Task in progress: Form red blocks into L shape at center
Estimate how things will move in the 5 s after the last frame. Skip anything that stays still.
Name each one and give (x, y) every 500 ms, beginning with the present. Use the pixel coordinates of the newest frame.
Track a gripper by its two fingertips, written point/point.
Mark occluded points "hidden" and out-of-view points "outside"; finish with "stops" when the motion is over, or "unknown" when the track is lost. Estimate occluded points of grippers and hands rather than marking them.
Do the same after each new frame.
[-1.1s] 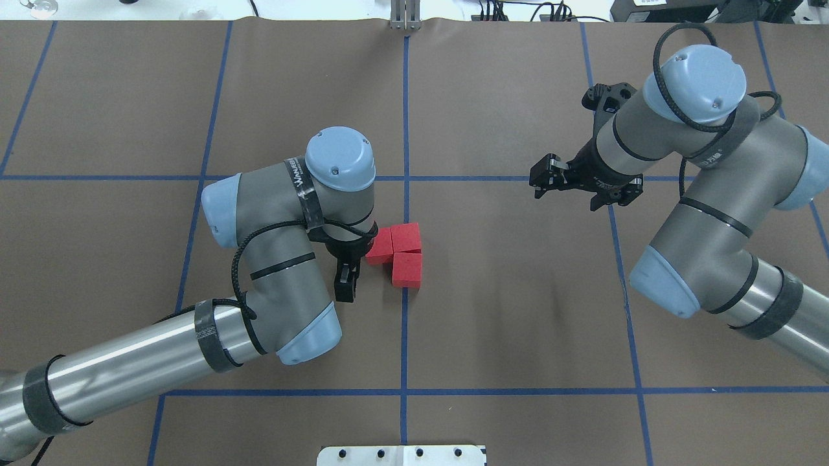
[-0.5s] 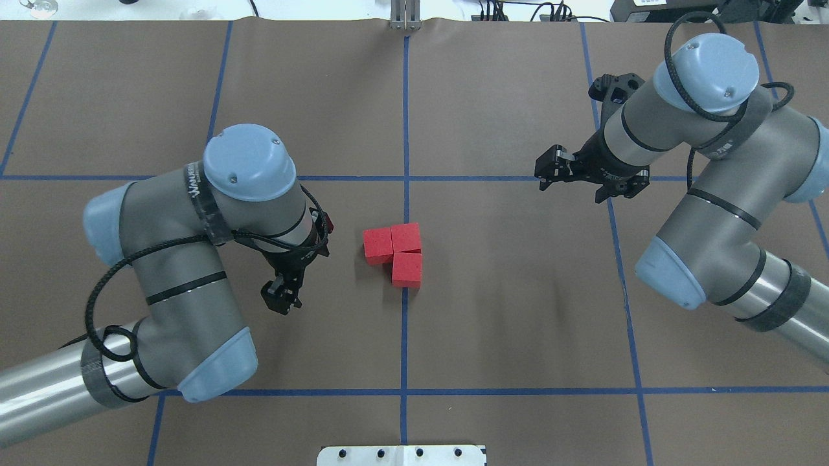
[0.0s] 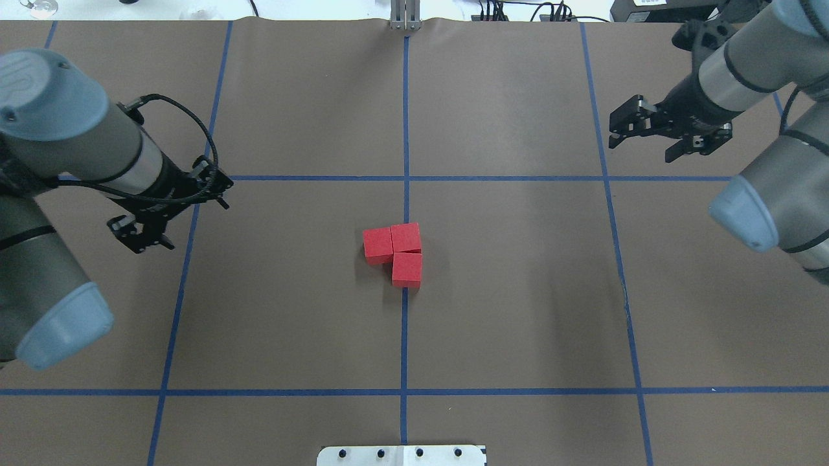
robot's left gripper: (175, 242)/(224, 206) (17, 177)/(83, 166) outside outside outside outside outside stops
robot's right gripper: (613, 145)/(664, 157) (739, 135)/(792, 142) outside outside outside outside outside outside outside stops

